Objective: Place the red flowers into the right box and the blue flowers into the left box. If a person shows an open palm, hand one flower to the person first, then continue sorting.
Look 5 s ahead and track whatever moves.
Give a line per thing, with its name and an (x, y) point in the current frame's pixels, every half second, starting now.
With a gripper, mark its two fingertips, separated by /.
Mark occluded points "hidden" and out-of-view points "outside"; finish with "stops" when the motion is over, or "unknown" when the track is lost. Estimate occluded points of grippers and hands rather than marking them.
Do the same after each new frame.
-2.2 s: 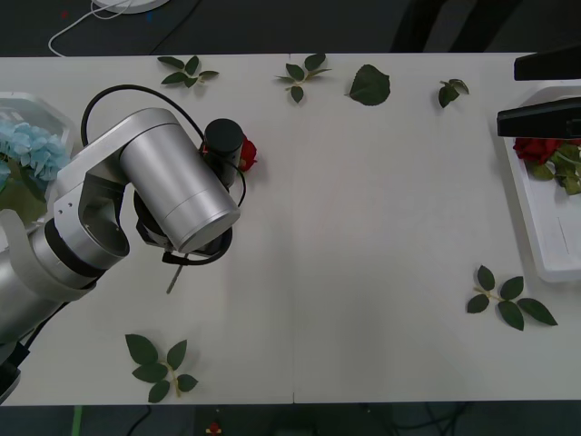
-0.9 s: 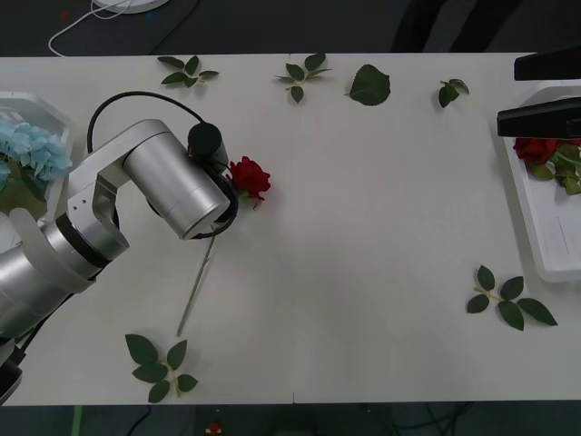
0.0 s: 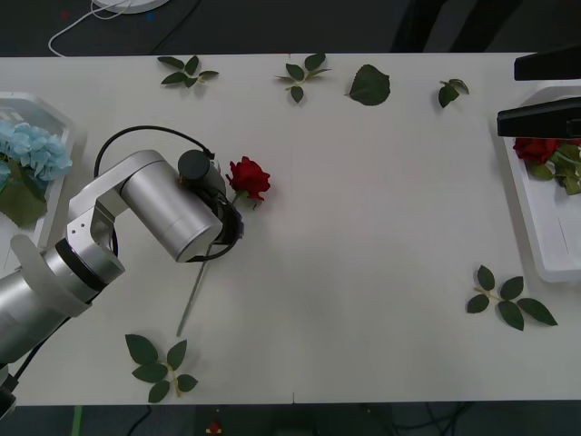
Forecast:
red rose with long stem: (222, 232) (222, 232) (222, 232) (218, 232) (213, 232) (270, 101) (320, 64) (368, 51) (401, 45) (411, 48) (421, 51)
left gripper: (201, 215)/(238, 230) (208, 222)/(237, 233) (218, 224)/(226, 228) (212, 222)/(221, 224) (206, 219)/(215, 220) (264, 73)/(271, 78) outside outside outside outside outside
right gripper: (498, 124)/(515, 69) (498, 124)/(515, 69) (498, 124)/(515, 69) (498, 124)/(515, 69) (498, 124)/(515, 69) (498, 124)/(515, 69) (498, 124)/(515, 69) (498, 124)/(515, 69) (490, 122)/(505, 74) (468, 118)/(482, 88) (446, 114)/(458, 102)

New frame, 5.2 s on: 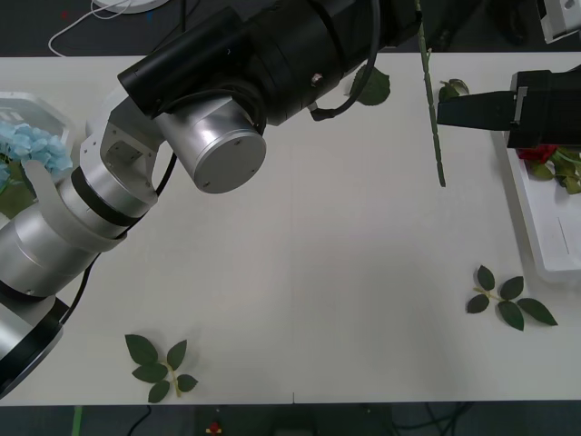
red rose with long stem: (425, 53) (425, 53) (427, 54) (429, 53) (430, 52) (490, 45) (572, 45) (577, 71) hidden hidden hidden
left gripper: outside outside outside outside outside outside outside (393, 0)/(417, 7) (210, 59)/(238, 81) (132, 108)/(157, 152) (132, 114)/(155, 164)
right gripper: (438, 113)/(448, 107) (409, 103)/(422, 100) (394, 94)/(404, 94) (395, 90)/(402, 90) (395, 86)/(402, 86) (461, 102)/(467, 101) (548, 124)/(554, 123) outside outside outside outside

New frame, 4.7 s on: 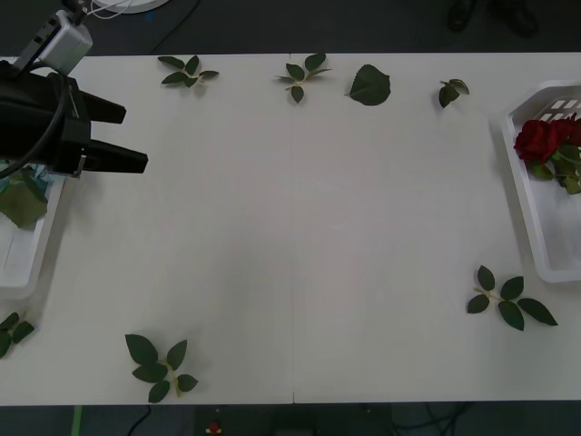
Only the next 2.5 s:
left gripper: (124, 114)/(146, 163) (137, 114)/(160, 164) (151, 123)/(175, 173) (158, 129)/(181, 178) stops
right gripper: outside outside (558, 187)/(577, 169) (544, 163)/(562, 142) (523, 154)/(539, 117) (485, 187)/(484, 122)

